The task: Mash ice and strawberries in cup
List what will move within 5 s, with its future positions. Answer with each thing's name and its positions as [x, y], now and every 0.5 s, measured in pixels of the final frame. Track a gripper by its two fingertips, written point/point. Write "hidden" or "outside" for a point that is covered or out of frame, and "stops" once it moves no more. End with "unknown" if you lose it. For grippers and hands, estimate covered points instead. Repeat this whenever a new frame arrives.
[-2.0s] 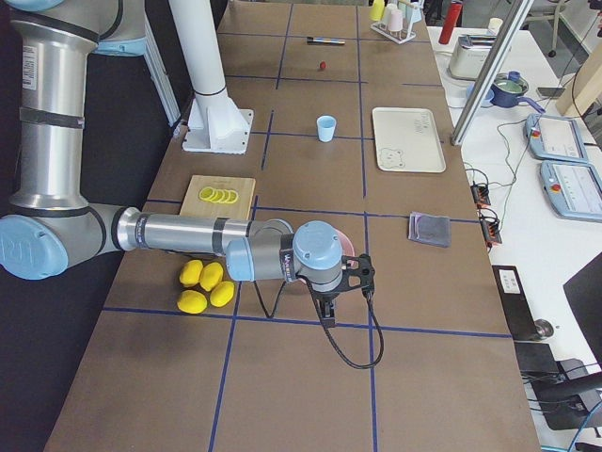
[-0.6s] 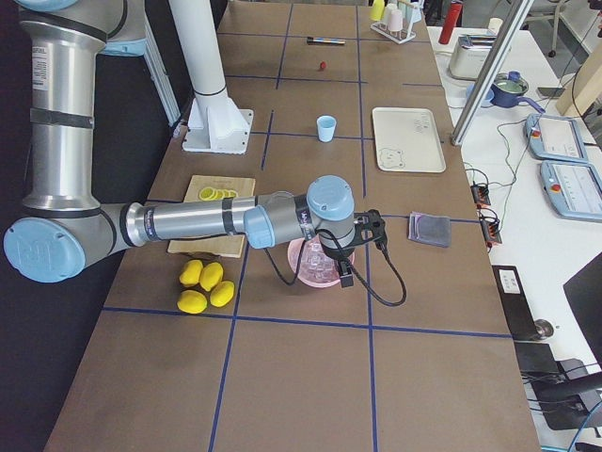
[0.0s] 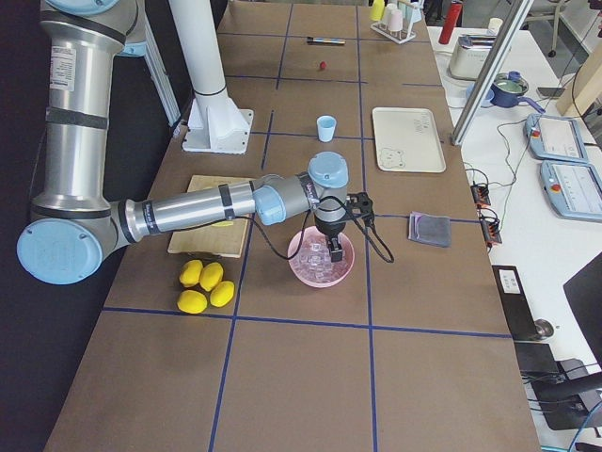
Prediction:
clear ice cube: [321, 265] [321, 265] [321, 265] [321, 265] [321, 265] [321, 265] [321, 265] [321, 264] [326, 246] [330, 227] [331, 187]
robot's right gripper: [328, 235]/[335, 260] [319, 246]/[323, 263] [314, 250]/[319, 265] [313, 252]/[317, 267] [312, 254]/[317, 269] [312, 257]/[316, 269] [312, 259]/[315, 269] [313, 261]/[315, 267] [314, 252]/[315, 258] [327, 223]/[329, 229] [345, 157]/[346, 162]

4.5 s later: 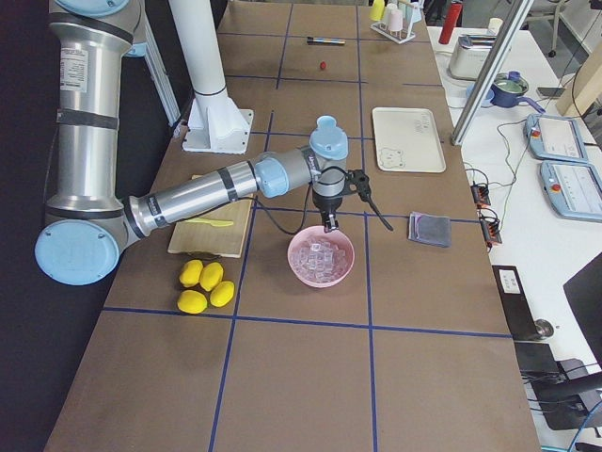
clear ice cube: [330, 229] [331, 189] [332, 149] [332, 117] [326, 115] [325, 116] [325, 117] hidden hidden hidden hidden
robot's right gripper: [325, 226]/[327, 232] [345, 160]/[347, 166] [335, 124]/[335, 129] [329, 113]/[328, 117] [326, 114]/[325, 117] [325, 111]/[325, 119] [326, 109]/[326, 119] [335, 101]/[334, 117] [337, 120]/[336, 139] [328, 164]/[327, 186] [319, 215]/[318, 241]

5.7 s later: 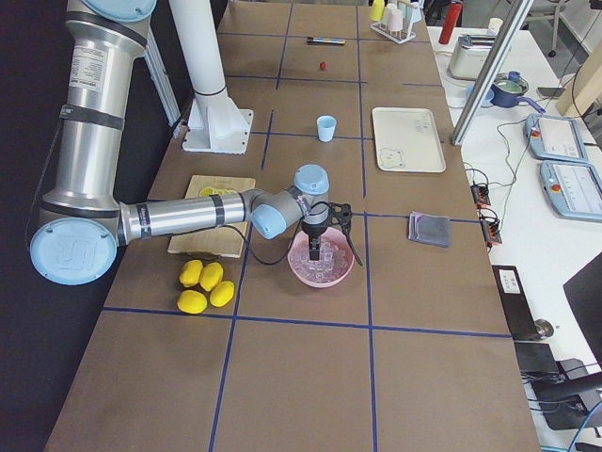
clear ice cube: [315, 248] [314, 249] [313, 250] [314, 248] [316, 238] [320, 214] [324, 163] [329, 113] [329, 110] [328, 113] [326, 116]
robot's right gripper: [317, 235]/[316, 258] [314, 238]/[314, 256] [314, 241]/[314, 256] [315, 241]/[315, 254] [315, 242]/[315, 248] [320, 214]/[320, 220] [334, 145]/[335, 150] [329, 113]/[329, 117] [329, 109]/[329, 112] [327, 115]/[327, 118] [326, 115]/[326, 119]

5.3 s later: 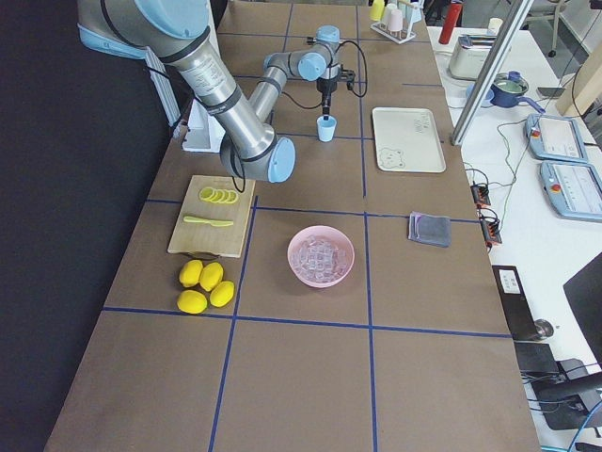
robot's right gripper: [326, 115]/[326, 120] [326, 112]/[326, 120] [327, 105]/[326, 119] [335, 102]/[333, 117] [342, 138]/[343, 158] [335, 186]/[338, 208] [329, 224]/[332, 248] [326, 241]/[327, 267] [331, 237]/[333, 260] [330, 242]/[332, 262] [326, 247]/[328, 265]

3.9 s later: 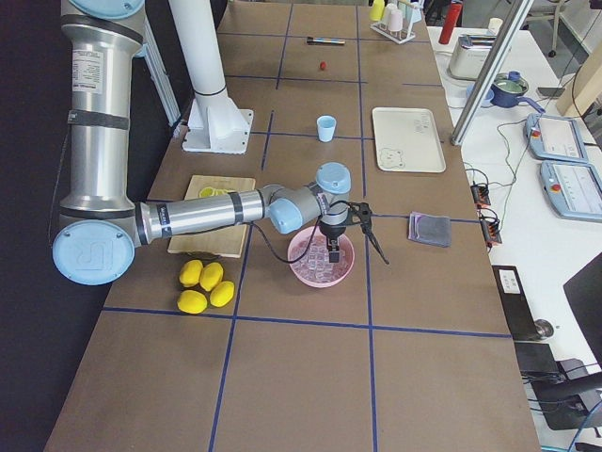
clear ice cube: [329, 261] [329, 261] [329, 261] [329, 259] [328, 248] [327, 238] [327, 205] [328, 163] [329, 120] [328, 116] [327, 116]
robot's right gripper: [331, 238]/[333, 261] [330, 241]/[332, 262] [327, 246]/[328, 264] [326, 249]/[327, 264] [326, 254]/[326, 260] [325, 234]/[326, 240] [336, 175]/[336, 181] [332, 130]/[332, 134] [329, 115]/[329, 118] stops

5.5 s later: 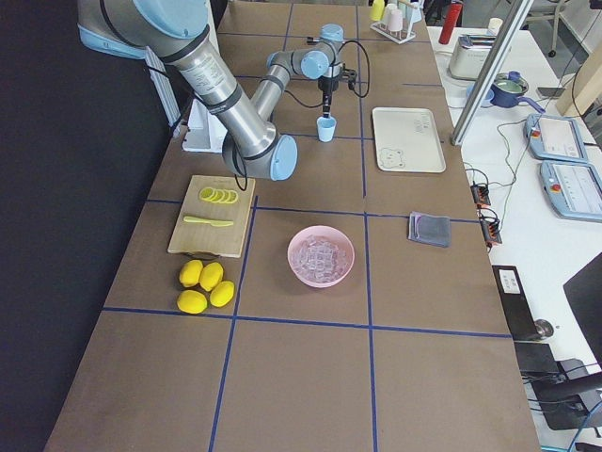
robot's left gripper: outside outside outside outside outside [332, 5]/[331, 12] [326, 37]/[326, 45] [325, 55]/[325, 64] [323, 60]/[323, 70] stops
robot's right gripper: [326, 114]/[326, 118] [326, 114]/[326, 118] [327, 110]/[326, 119] [327, 106]/[326, 120] [334, 99]/[333, 114] [358, 106]/[359, 123] [371, 156]/[378, 177] [365, 200]/[373, 225] [360, 210]/[366, 237] stops

